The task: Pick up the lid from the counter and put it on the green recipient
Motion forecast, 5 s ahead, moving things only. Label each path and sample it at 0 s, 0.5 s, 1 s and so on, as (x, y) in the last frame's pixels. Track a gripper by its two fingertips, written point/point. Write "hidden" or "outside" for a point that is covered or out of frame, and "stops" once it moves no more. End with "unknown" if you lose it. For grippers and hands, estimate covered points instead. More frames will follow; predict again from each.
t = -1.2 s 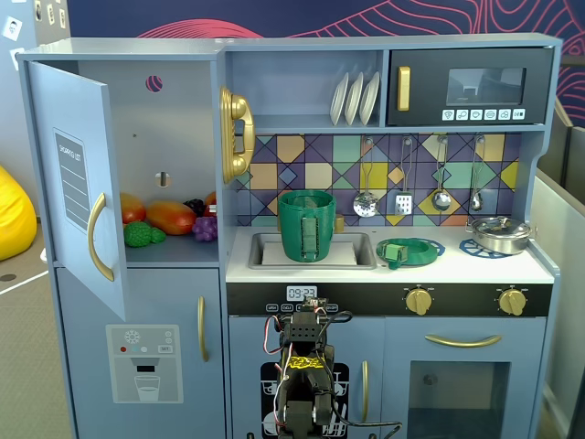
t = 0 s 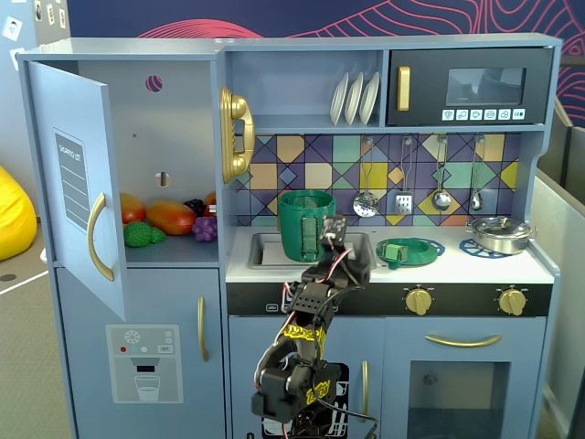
green plastic lid: (407, 252) (407, 252) (407, 252) (407, 252) (407, 252) (407, 252) (404, 250) (400, 236) (381, 209) (333, 187) (310, 181)
black robot gripper: (341, 252)/(365, 243) (365, 245)/(396, 237) (383, 258)/(412, 254) (389, 253)/(417, 251) (391, 253)/(418, 251) (390, 253)/(413, 251) (387, 250)/(403, 249) (385, 238)/(401, 237) (368, 213)/(384, 213) (324, 192)/(341, 191) (304, 185)/(321, 184)

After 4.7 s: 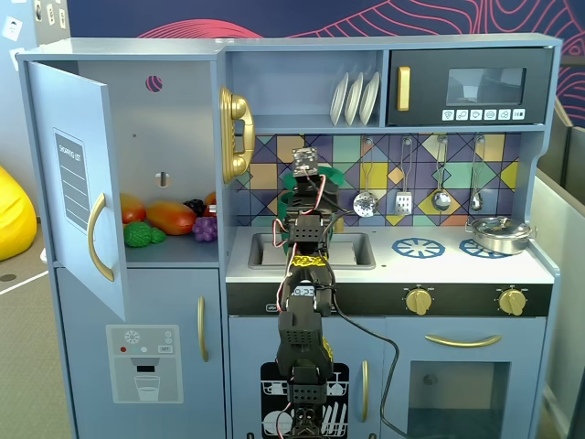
green plastic lid: (314, 178) (307, 183) (305, 187) (305, 195) stops
black robot gripper: (307, 183)/(324, 182) (302, 186)/(319, 185) (301, 189)/(318, 188) (300, 197)/(317, 197) (298, 200)/(324, 200) (296, 201)/(330, 200) (298, 218)/(329, 216) (308, 267)/(326, 266) (314, 312)/(322, 312) (313, 330)/(320, 330) (312, 345)/(317, 345)

